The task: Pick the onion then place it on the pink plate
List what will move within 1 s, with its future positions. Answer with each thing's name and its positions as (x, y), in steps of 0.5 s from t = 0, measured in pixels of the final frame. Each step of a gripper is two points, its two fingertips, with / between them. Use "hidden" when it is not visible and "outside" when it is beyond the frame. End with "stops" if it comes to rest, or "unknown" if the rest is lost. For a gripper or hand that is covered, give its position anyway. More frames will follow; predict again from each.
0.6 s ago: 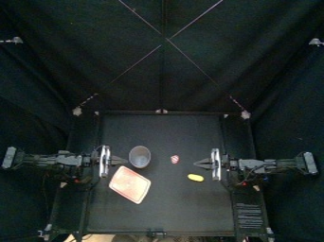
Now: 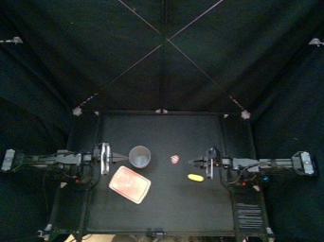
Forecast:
right gripper: (188, 163)/(188, 161) (182, 166)/(183, 156) (177, 165)/(180, 156)

